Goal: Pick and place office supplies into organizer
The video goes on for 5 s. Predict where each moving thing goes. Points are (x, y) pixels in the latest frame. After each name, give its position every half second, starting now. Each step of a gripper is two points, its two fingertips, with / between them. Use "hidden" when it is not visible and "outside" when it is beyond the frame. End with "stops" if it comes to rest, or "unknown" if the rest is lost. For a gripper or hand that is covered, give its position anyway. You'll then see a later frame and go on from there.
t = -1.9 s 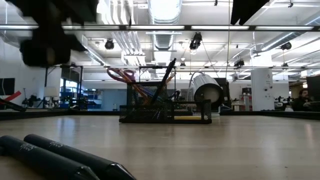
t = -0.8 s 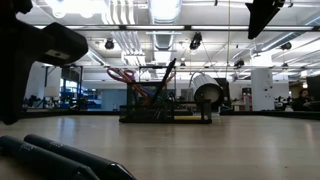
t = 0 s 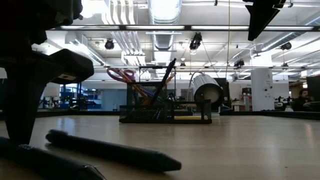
black pen: (47, 161) (40, 144) (40, 136) (41, 136) (43, 135) (51, 118) (76, 73) (116, 76) (142, 78) (145, 82) (139, 87)
black pen: (116, 152) (127, 150) (131, 149) (131, 148) (139, 147) (146, 145) stops
robot's left gripper: outside outside (69, 42)/(68, 42) (28, 103)/(13, 103) (46, 137)/(18, 143) (34, 142)/(31, 143) (90, 58)/(89, 59) (123, 57)/(122, 57) (135, 70)/(134, 70) (140, 73)/(138, 74) (144, 59)/(137, 64)

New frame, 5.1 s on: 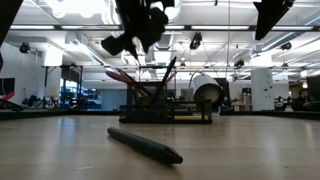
black pen: (146, 145) (146, 145) (146, 145) (146, 145) (155, 145) (187, 143) (195, 143) (193, 143) (205, 143) (178, 105) (157, 50)
robot's left gripper: (145, 53)/(137, 58) (114, 14)/(114, 6) outside (36, 7)/outside outside (37, 4)/outside (36, 11)/outside (33, 6)/outside (27, 6)/outside (23, 5)/outside (24, 1)/outside
robot's right gripper: (256, 40)/(260, 39) (211, 45)/(217, 60) (140, 75)/(160, 85) (104, 117)/(138, 122) (118, 135)/(152, 136) (193, 125)/(216, 115) (196, 124)/(238, 120) (194, 143)/(231, 138) (195, 160)/(206, 159) (167, 119)/(168, 119) (155, 43)/(156, 43)

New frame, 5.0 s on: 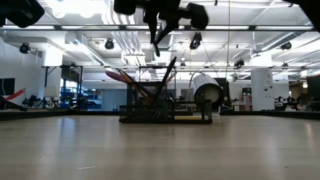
black pen: (139, 87) (139, 87) (139, 87) (142, 89) (142, 90) stops
black pen: (157, 50) (148, 55) (148, 67) (151, 84) (144, 85) (137, 86) (131, 87) stops
robot's left gripper: (24, 1)/outside (42, 9)/outside (45, 14)/(34, 2) (41, 24)/(30, 15) (41, 24)/(30, 15) (41, 24)/(30, 15) (41, 22)/(30, 12) outside outside outside outside
robot's right gripper: (155, 43)/(156, 43) (148, 47)/(148, 47) (147, 58)/(147, 58) (149, 71)/(150, 71) (142, 69)/(144, 69) (136, 64)/(144, 64) (138, 8)/(148, 11) outside outside outside outside

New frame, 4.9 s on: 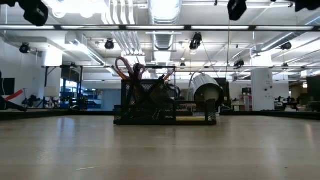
black pen: (132, 87) (133, 87) (143, 88) stops
robot's left gripper: outside outside (78, 2)/outside (71, 39)/(66, 30) (82, 60)/(83, 54) (83, 60)/(80, 53) (83, 59)/(81, 52) (83, 58)/(81, 51) (83, 58)/(81, 50) (84, 59)/(81, 51) (84, 55)/(82, 47)
robot's right gripper: outside outside/(214, 3) (189, 11)/(186, 17) (195, 18)/(193, 23) (198, 33)/(196, 37) (212, 41)/(209, 46) (237, 20)/(233, 26) (250, 4)/(246, 11) (256, 10)/(252, 16) (263, 19)/(258, 25) (258, 33)/(254, 38)

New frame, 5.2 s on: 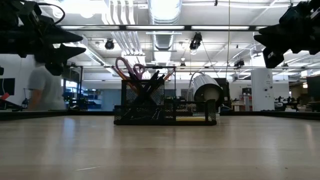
robot's left gripper: (85, 52)/(82, 44) (85, 51)/(81, 46) (83, 52)/(77, 48) stops
robot's right gripper: (258, 33)/(254, 37) (258, 32)/(254, 37) (258, 33)/(255, 38) (258, 30)/(254, 35) (257, 34)/(254, 38) (256, 38)/(253, 40) stops

